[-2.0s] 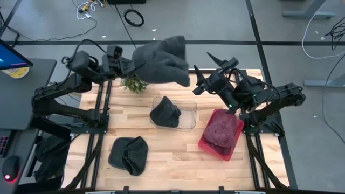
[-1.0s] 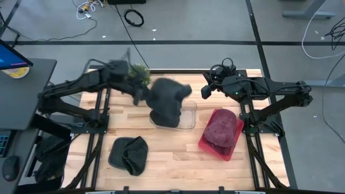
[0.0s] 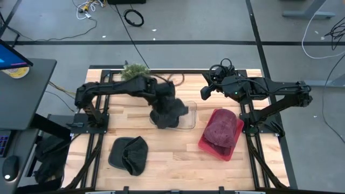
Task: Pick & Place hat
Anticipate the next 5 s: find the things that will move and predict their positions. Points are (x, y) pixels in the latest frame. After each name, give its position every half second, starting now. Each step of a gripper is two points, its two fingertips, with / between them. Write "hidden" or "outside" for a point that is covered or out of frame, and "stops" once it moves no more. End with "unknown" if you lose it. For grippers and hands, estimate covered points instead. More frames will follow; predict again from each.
clear plastic container: (174, 113) (168, 116) stops
robot's left gripper: (166, 112)/(166, 112) (169, 114)/(169, 114) (168, 115)/(169, 115) (170, 120)/(170, 120) (166, 115)/(167, 118) (162, 110)/(167, 118) (159, 96)/(164, 103) (168, 104)/(171, 111) (146, 112)/(147, 115) (129, 130)/(129, 130) (125, 138)/(125, 138)
robot's right gripper: (203, 74)/(203, 74) (201, 76)/(201, 76) (201, 76)/(201, 76) (201, 76)/(201, 76) (201, 77)/(201, 77) (201, 77)/(201, 77) (201, 77)/(201, 77) (200, 78)/(200, 78) (201, 80)/(201, 80) (199, 82)/(199, 82) (197, 84)/(197, 84)

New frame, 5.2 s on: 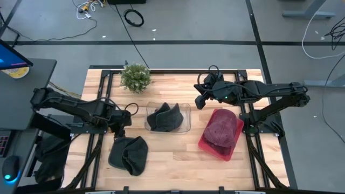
black baseball cap: (129, 155) (129, 155) (129, 155) (129, 154) (131, 158) (135, 154) (151, 121) (160, 104) (167, 99) (174, 104) (163, 113)
robot's left gripper: (124, 137)/(124, 139) (125, 134)/(125, 140) (127, 135)/(128, 140) (128, 138)/(129, 141) (129, 144)/(129, 145) (129, 140)/(129, 141) (138, 102)/(138, 103) (140, 91)/(140, 92) (145, 88)/(145, 89) (147, 85)/(147, 85) (141, 94)/(141, 95)
robot's right gripper: (194, 86)/(195, 86) (185, 91)/(185, 91) (184, 91)/(184, 90) (184, 92)/(184, 91) (184, 92)/(184, 91) (184, 92)/(184, 92) (184, 92)/(184, 92) (189, 84)/(190, 83) (194, 79)/(196, 75) (194, 85)/(191, 83) (191, 84)/(185, 85)

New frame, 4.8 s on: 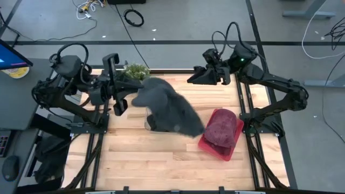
black baseball cap: (168, 106) (155, 124) (161, 112) (163, 113) (165, 114) (172, 106) (174, 97) (171, 91) (174, 105) (178, 119) (179, 122)
robot's left gripper: (143, 87)/(143, 88) (136, 96)/(136, 97) (141, 84)/(141, 85) (157, 88)/(157, 88) (159, 84)/(159, 86) (155, 76)/(155, 82) (141, 80)/(141, 86) (140, 77)/(140, 81) (140, 78)/(140, 82) (139, 76)/(140, 80) (142, 77)/(142, 81)
robot's right gripper: (193, 82)/(188, 81) (184, 91)/(176, 92) (190, 83)/(176, 87) (193, 88)/(178, 90) (191, 91)/(190, 91) (199, 89)/(198, 89) (200, 77)/(200, 77) (193, 88)/(193, 88) (197, 104)/(197, 104) (193, 116)/(193, 116) (193, 126)/(193, 126)

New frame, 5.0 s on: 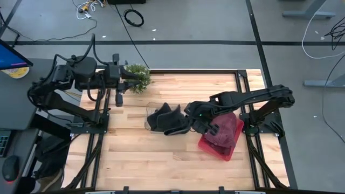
black baseball cap: (170, 119) (170, 118) (169, 116) (169, 114) (168, 113) (168, 112) (168, 110) (167, 110) (164, 110) stops
black baseball cap: (179, 122) (178, 122) (177, 120) (175, 119) (174, 118) (173, 117) (172, 115) (172, 115) (168, 116) (166, 118) (166, 119)
black baseball cap: (160, 117) (161, 117) (161, 114) (161, 112) (161, 110) (160, 109) (160, 108) (159, 108) (157, 108) stops
clear plastic container: (168, 117) (169, 118) (169, 116) (169, 113) (169, 112) (169, 111) (168, 110) (168, 110) (165, 111) stops
robot's left gripper: (142, 77)/(142, 81) (147, 79)/(147, 84) (147, 79)/(147, 83) (147, 80)/(147, 85) (147, 81)/(147, 85) (147, 81)/(148, 85) (151, 84)/(151, 88) stops
robot's right gripper: (193, 126)/(193, 126) (192, 121)/(192, 121) (190, 124)/(190, 124) (183, 117)/(183, 117) (182, 113)/(182, 113) (181, 111)/(181, 111) (181, 113)/(181, 113) (179, 112)/(179, 112) (172, 113)/(171, 113) (174, 115)/(172, 110) (178, 107)/(178, 97)

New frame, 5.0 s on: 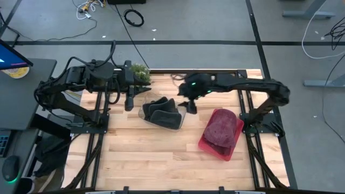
robot's left gripper: (151, 84)/(151, 88) (158, 99)/(158, 99) (154, 104)/(154, 104) (127, 98)/(127, 98) (123, 103)/(123, 103) (130, 107)/(130, 108) (133, 111)/(133, 111) (135, 114)/(135, 114) stops
robot's right gripper: (178, 107)/(178, 97) (199, 97)/(199, 96) (202, 96)/(202, 95) (201, 93)/(201, 93) (201, 93)/(201, 93) (201, 93)/(201, 93) (203, 94)/(203, 94) (204, 95)/(204, 95) (210, 91)/(210, 91) (213, 95)/(213, 95) (224, 101)/(224, 101)

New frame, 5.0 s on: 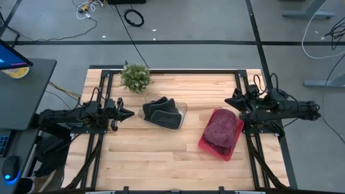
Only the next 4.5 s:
robot's right gripper: (224, 101)/(224, 101) (230, 102)/(230, 102) (223, 107)/(223, 107) (217, 111)/(217, 110) (215, 114)/(215, 114) stops

